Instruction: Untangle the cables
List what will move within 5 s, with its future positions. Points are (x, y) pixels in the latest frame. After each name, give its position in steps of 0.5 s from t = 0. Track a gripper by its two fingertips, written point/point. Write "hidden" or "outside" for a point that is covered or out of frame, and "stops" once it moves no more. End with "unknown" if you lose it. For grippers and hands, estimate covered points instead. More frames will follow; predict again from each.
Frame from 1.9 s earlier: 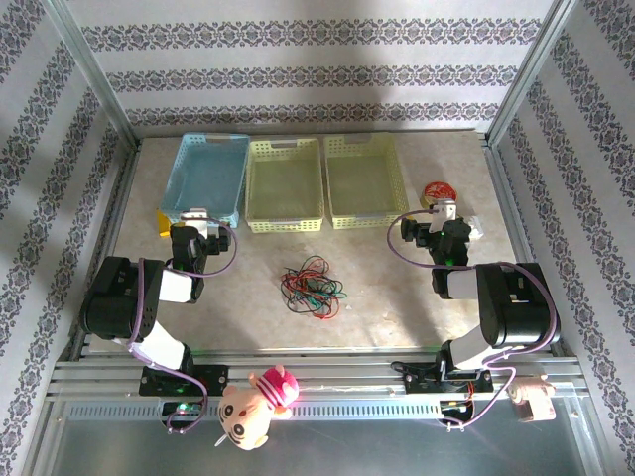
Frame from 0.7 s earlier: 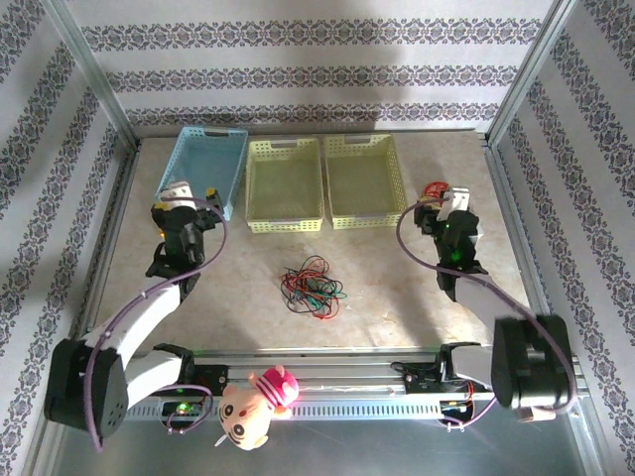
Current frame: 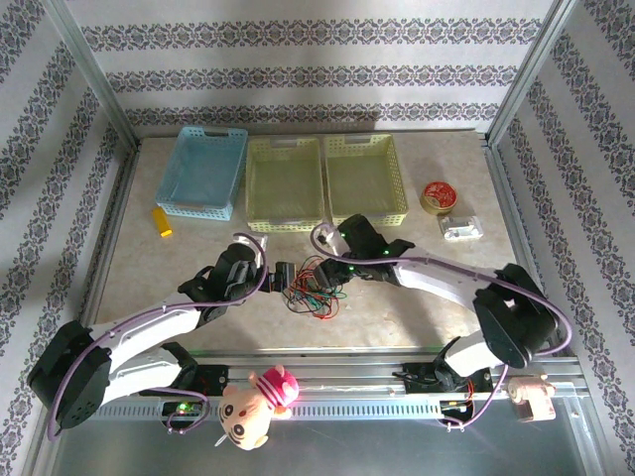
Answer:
black cable: (313, 278) (314, 278) (317, 265) (325, 235) (347, 194) (362, 192) (359, 198) stops
black cable: (317, 289) (317, 289) (317, 289) (317, 289) (318, 289) (319, 289) (319, 289) (319, 289) (319, 288) (324, 282) (335, 270)
black cable: (308, 296) (308, 296) (308, 295) (307, 294) (307, 294) (308, 294) (308, 294) (308, 294) (308, 294) (312, 291) (318, 286)
black cable: (307, 285) (307, 285) (307, 285) (308, 284) (308, 284) (310, 284) (310, 284) (310, 284) (310, 284) (311, 280) (313, 273)
red cable: (313, 297) (313, 297) (311, 299) (310, 301) (309, 302) (310, 302) (310, 302) (310, 302) (310, 302) (316, 299) (325, 291)
green cable: (317, 295) (319, 296) (318, 296) (316, 296) (316, 296) (317, 297) (317, 297) (317, 297) (317, 297) (320, 292) (323, 281)
robot's left gripper: (260, 260)/(291, 266) (275, 272)/(304, 282) (278, 275)/(305, 286) (274, 275)/(298, 283) (273, 273)/(298, 282) (273, 258)/(304, 267) (273, 259)/(304, 269) (270, 262)/(301, 272) (269, 265)/(300, 275) stops
robot's right gripper: (316, 275)/(329, 267) (318, 271)/(318, 271) (318, 271)/(318, 271) (331, 230)/(331, 230) (373, 174)/(373, 174) (362, 182)/(373, 185) (332, 251)/(345, 249) (339, 299)/(350, 296) (337, 297)/(348, 294) (350, 293)/(350, 293) (383, 245)/(383, 245)

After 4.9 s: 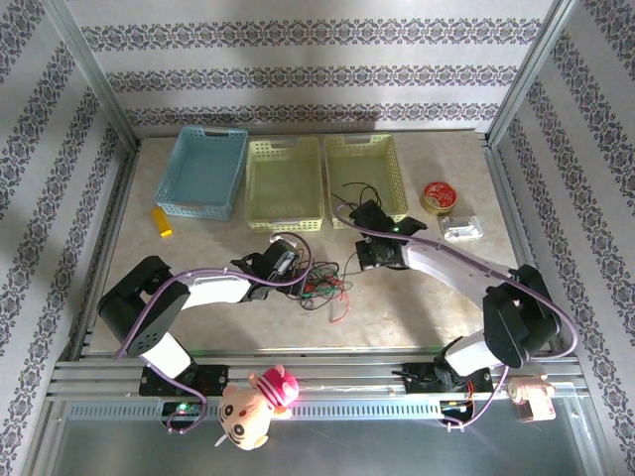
black cable: (331, 275) (344, 255) (336, 252) (335, 253) (335, 253) (341, 252) (377, 234) (419, 191) (363, 180) (361, 186) (361, 186)
red cable: (323, 295) (329, 279) (328, 279) (329, 279) (330, 280) (331, 281) stops
green cable: (322, 286) (323, 269) (323, 270) (324, 270) (325, 270) (326, 271) (328, 270) stops
robot's left gripper: (269, 267)/(299, 277) (272, 267)/(296, 275) (272, 267)/(297, 275) (273, 266)/(298, 275) (274, 266)/(300, 275) (275, 265)/(301, 275) (275, 265)/(302, 275) (275, 264)/(303, 276) (281, 263)/(311, 277) stops
robot's right gripper: (374, 255)/(374, 255) (409, 221)/(409, 221) (428, 183)/(434, 183) (350, 250)/(366, 248) (351, 253)/(368, 252) (362, 256)/(363, 256) (406, 230)/(406, 230) (457, 166)/(457, 166) (389, 165)/(393, 166) (356, 203)/(376, 205) (337, 281)/(349, 278)

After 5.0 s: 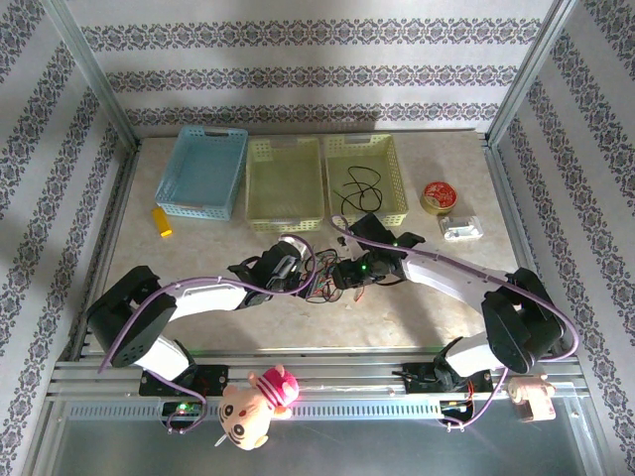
black cable: (326, 281) (327, 282) (333, 278) (361, 254) (412, 202) (401, 182) (374, 198) stops
black cable: (319, 267) (319, 267) (319, 265) (319, 264) (318, 264) (317, 265) (314, 268) (313, 269) (312, 268) (310, 259) (306, 239)
red cable: (335, 281) (334, 280) (335, 275) (336, 268) (336, 268) (336, 272) (332, 276) (332, 277) (331, 279) (332, 280) (336, 279)
robot's left gripper: (283, 263)/(313, 277) (289, 259)/(318, 273) (293, 259)/(321, 272) (296, 257)/(323, 270) (296, 258)/(323, 270) (291, 262)/(320, 276) (282, 247)/(314, 261) (275, 253)/(306, 264) (286, 255)/(307, 263) (300, 260)/(300, 260) (290, 193)/(290, 193)
robot's right gripper: (337, 281)/(349, 278) (334, 283)/(343, 282) (338, 280)/(341, 280) (373, 241)/(373, 241) (440, 197)/(440, 197) (414, 161)/(414, 161) (370, 178)/(386, 183) (327, 248)/(343, 244) (332, 274)/(346, 271) (334, 277)/(348, 274) (340, 280)/(354, 279)

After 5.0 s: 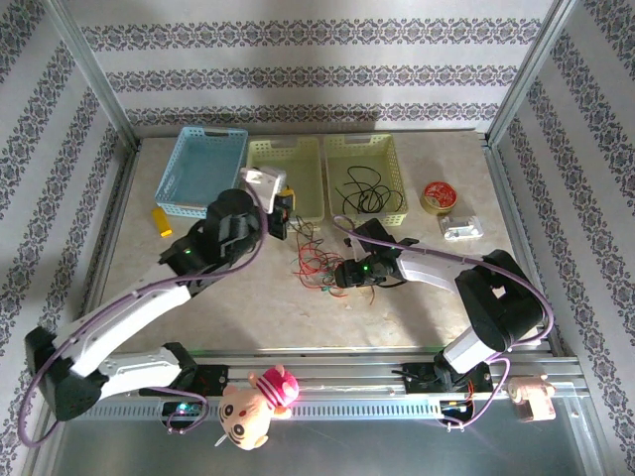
black cable: (306, 239) (282, 219) (272, 178) (303, 189) (354, 182) (354, 197) stops
red cable: (336, 279) (332, 278) (332, 278) (333, 279) (333, 279) (333, 279) (333, 279) (334, 277) (339, 272) (351, 264) (365, 256)
red cable: (321, 277) (316, 277) (316, 277) (317, 278) (317, 278) (317, 278) (317, 278) (319, 278) (322, 281) (324, 285) (326, 290)
green cable: (334, 277) (331, 274) (331, 274) (335, 273) (335, 273) (335, 273) (335, 273) (339, 270) (351, 257) (355, 248) (345, 255)
robot's left gripper: (291, 194)/(291, 194) (259, 165)/(259, 165) (217, 98)/(217, 98) (303, 109)/(303, 109) (358, 122)/(358, 122) (321, 163)/(353, 168) (274, 199)/(308, 203) (303, 236)/(331, 249) (319, 254)/(339, 266) (322, 260)/(322, 260) (325, 267)/(331, 271)
robot's right gripper: (340, 280)/(354, 279) (342, 279)/(356, 279) (343, 279)/(356, 278) (360, 235)/(379, 235) (389, 226)/(408, 230) (375, 248)/(393, 251) (361, 270)/(379, 270) (367, 282)/(373, 282) (380, 257)/(380, 257) (414, 231)/(414, 231) (446, 229)/(446, 229)

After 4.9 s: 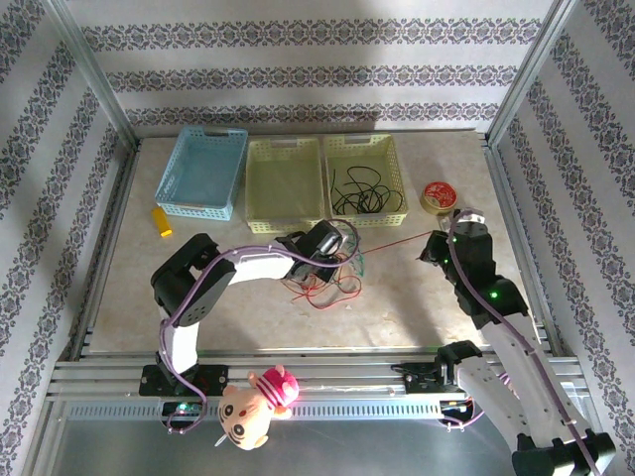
red cable: (361, 259) (383, 246) (411, 211) (463, 136) (402, 112) (295, 98) (285, 164) (280, 204) stops
robot's left gripper: (329, 265)/(329, 265) (317, 265)/(332, 275) (313, 263)/(334, 277) (310, 263)/(334, 280) (289, 238)/(320, 253) (205, 226)/(241, 213) (200, 239)/(237, 227) (214, 239)/(251, 232) (215, 236)/(253, 232) (285, 268)/(313, 284) (295, 287)/(310, 299)
robot's right gripper: (437, 234)/(437, 234) (472, 205)/(472, 205) (515, 156)/(515, 156) (531, 78)/(531, 78) (432, 61)/(432, 61) (330, 48)/(330, 48) (303, 158)/(303, 158) (294, 189)/(294, 189) (290, 171)/(311, 170) (360, 200)/(381, 204) (378, 214)/(398, 220)

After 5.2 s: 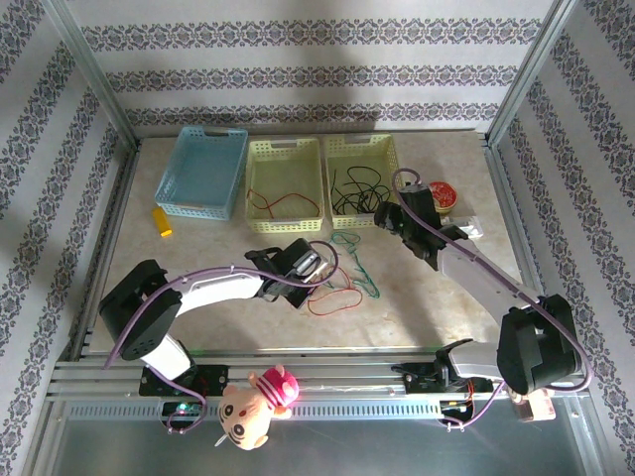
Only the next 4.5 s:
red cable: (328, 295) (341, 236) (320, 213) (290, 201) stops
red cable: (310, 277) (310, 277) (310, 277) (310, 277) (310, 277) (310, 276) (312, 269) (313, 236) (300, 194) (299, 194)
robot's left gripper: (304, 291)/(304, 291) (319, 225)/(319, 225) (287, 166)/(287, 166) (273, 182)/(305, 188) (295, 253)/(318, 271) (309, 274)/(322, 286) (317, 279)/(317, 280) (330, 251)/(330, 251) (308, 180)/(308, 181) (289, 213)/(317, 228)
robot's right gripper: (382, 211)/(402, 218) (390, 213)/(409, 221) (386, 214)/(404, 221) (374, 224)/(393, 227) (370, 240)/(389, 243) (372, 239)/(391, 243) (375, 241)/(393, 245) (380, 239)/(398, 244) (371, 243)/(390, 246) (362, 247)/(380, 249)

